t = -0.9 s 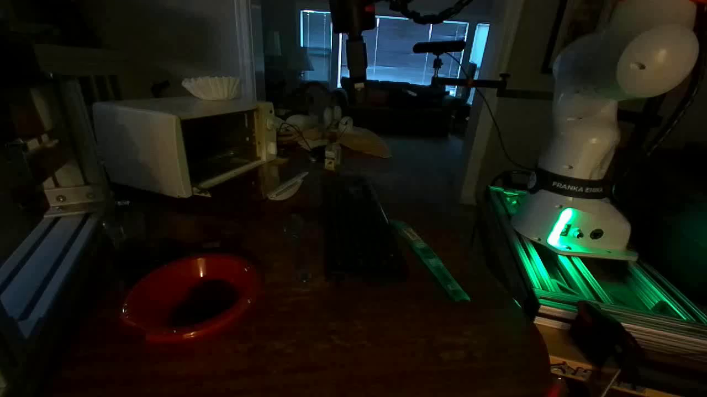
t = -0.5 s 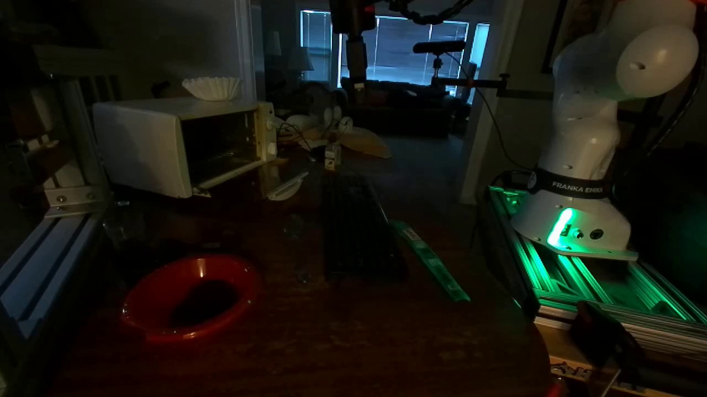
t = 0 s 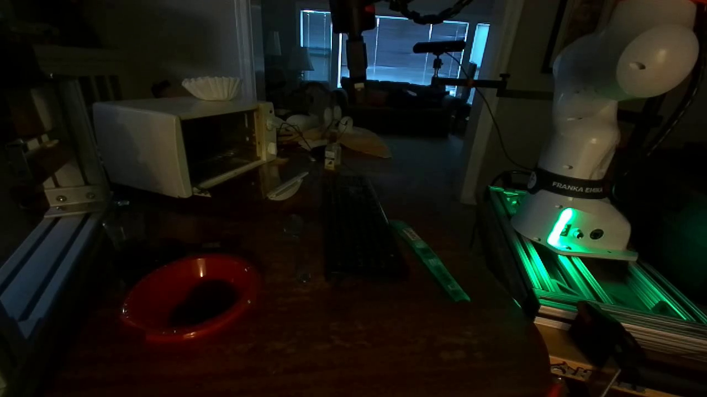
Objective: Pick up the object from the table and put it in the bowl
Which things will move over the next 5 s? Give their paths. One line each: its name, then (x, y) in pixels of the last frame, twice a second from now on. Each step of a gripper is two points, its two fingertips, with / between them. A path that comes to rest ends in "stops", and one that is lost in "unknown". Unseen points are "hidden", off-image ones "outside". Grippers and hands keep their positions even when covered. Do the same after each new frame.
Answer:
gripper: (361, 94)/(361, 104) (348, 78)/(333, 83) (352, 76)/(328, 75) (352, 95)/(323, 92) (355, 101)/(325, 97) (357, 110)/(329, 107) (355, 120)/(327, 116) (352, 130)/(325, 125) (346, 137)/(326, 133) (340, 138)/(329, 137) (335, 136)/(328, 135)

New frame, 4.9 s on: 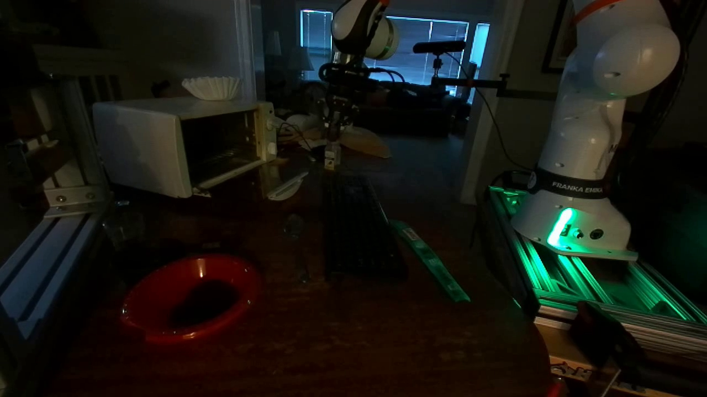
gripper: (336, 137)/(329, 136) (318, 106)/(311, 104) (289, 60)/(281, 56) (260, 42)/(252, 38) (260, 42)/(251, 38) (249, 50)/(241, 46) (233, 57)/(224, 54) (221, 65)/(213, 62) (220, 73)/(211, 70) (220, 67)/(198, 59) (236, 46)/(202, 36)

